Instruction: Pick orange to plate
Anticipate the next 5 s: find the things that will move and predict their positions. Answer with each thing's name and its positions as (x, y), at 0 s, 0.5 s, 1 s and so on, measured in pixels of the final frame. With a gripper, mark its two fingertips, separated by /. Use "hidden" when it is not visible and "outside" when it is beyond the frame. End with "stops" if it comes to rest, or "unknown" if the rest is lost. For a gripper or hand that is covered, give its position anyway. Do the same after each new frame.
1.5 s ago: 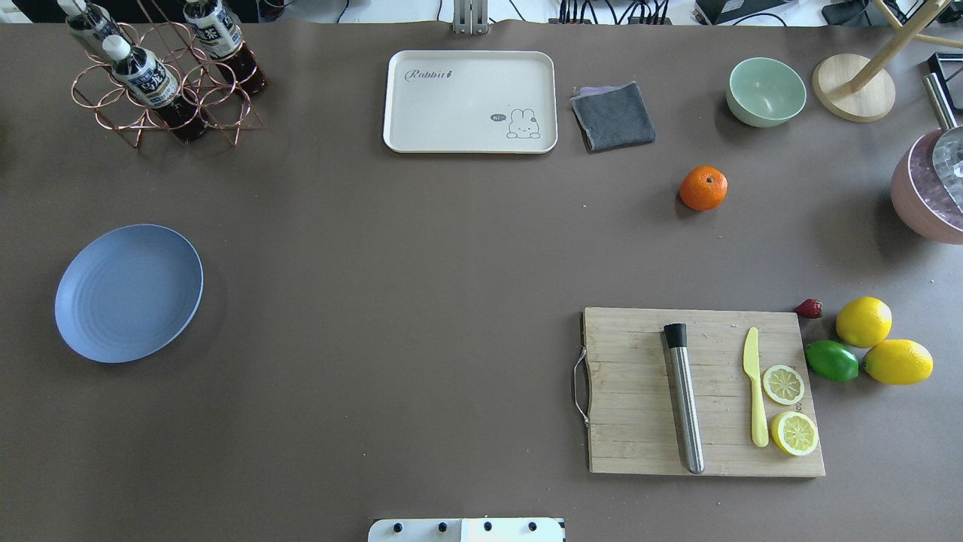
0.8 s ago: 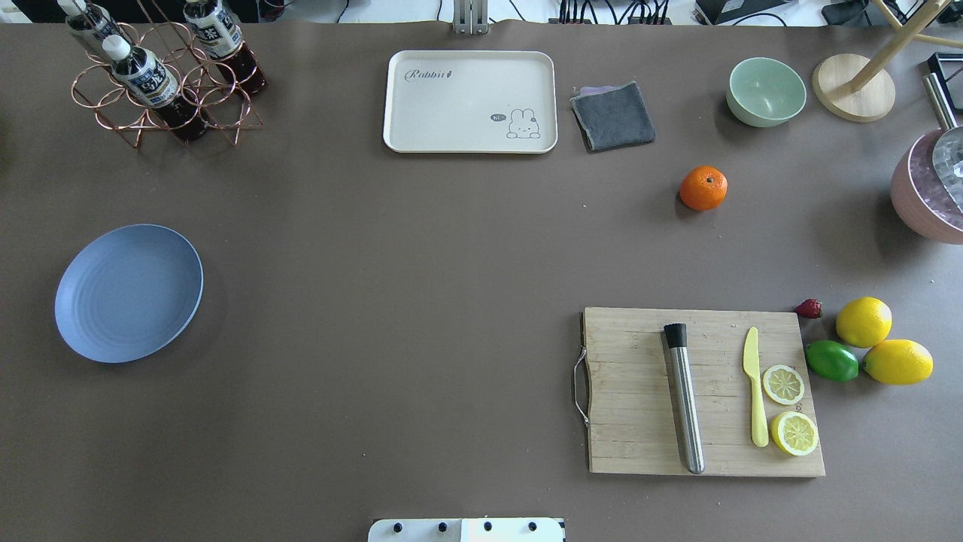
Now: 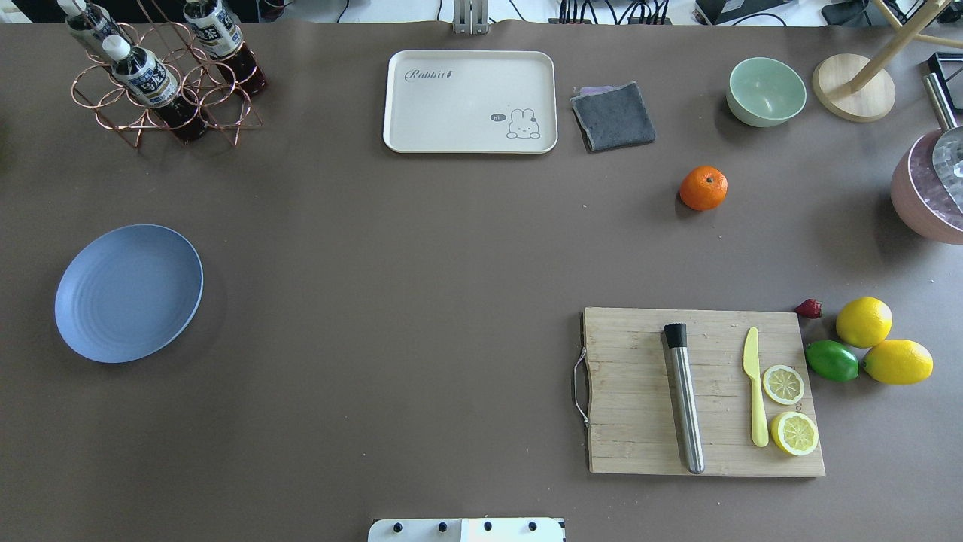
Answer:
blue plate: (129, 294) (129, 294) (129, 294) (129, 294) (129, 294) (129, 294) (129, 294) (130, 294) (133, 294) (150, 275) (224, 232)
robot's left gripper: outside outside outside outside outside outside/(21, 254) (45, 272)/(85, 275) (67, 280)/(90, 282) (69, 283)/(86, 285) (86, 274)/(88, 274) (154, 234)/(155, 233)
robot's right gripper: outside outside outside outside outside (930, 172)/outside (895, 180)/(953, 181) stops

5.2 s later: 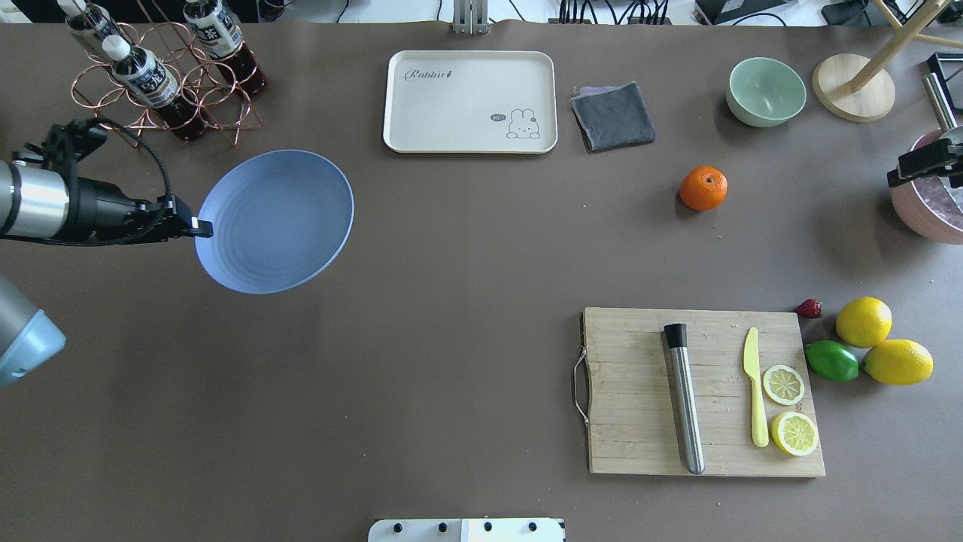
blue plate: (274, 221) (396, 249) (463, 264) (471, 265) stops
robot's left gripper: (211, 232)/(213, 231) (342, 257)/(344, 256) (399, 272)/(402, 271) (397, 269)/(412, 265) (299, 218)/(346, 207) (115, 170)/(166, 168) outside outside outside stops
robot's right gripper: (892, 180)/(950, 180) (892, 181)/(950, 181) (892, 181)/(950, 181) (890, 179)/(947, 179) (823, 161)/(879, 162) (737, 145)/(792, 146) (709, 155)/(764, 153) (702, 164)/(756, 161) (688, 176)/(739, 173) (678, 189)/(727, 186) (676, 196)/(721, 192)

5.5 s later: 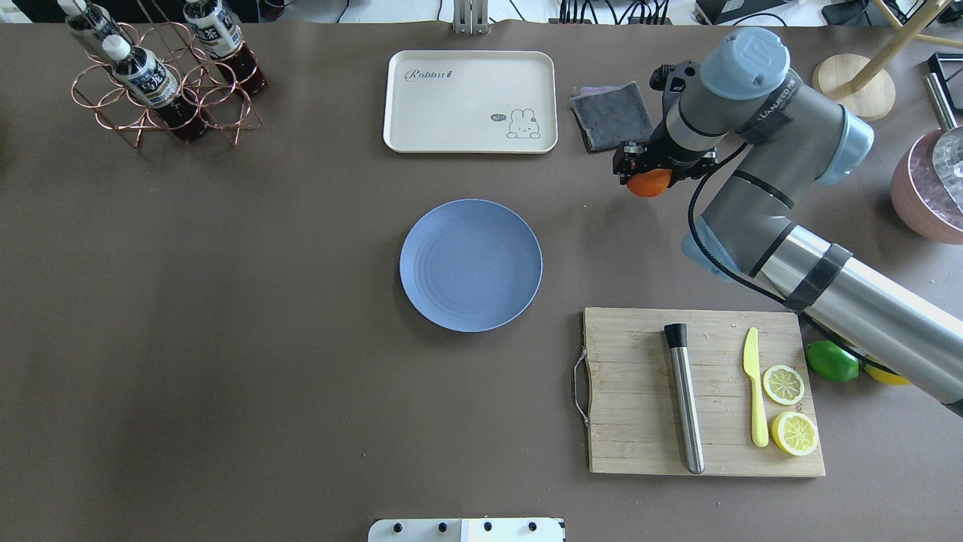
orange: (648, 175) (522, 216) (483, 257) (475, 267) stops
robot's right gripper: (621, 180)/(661, 183) (496, 214)/(538, 225) (459, 261)/(501, 271) (457, 269)/(499, 278) (450, 233)/(504, 245) (532, 160)/(591, 168) (741, 117)/(804, 110) (956, 154)/outside outside outside outside

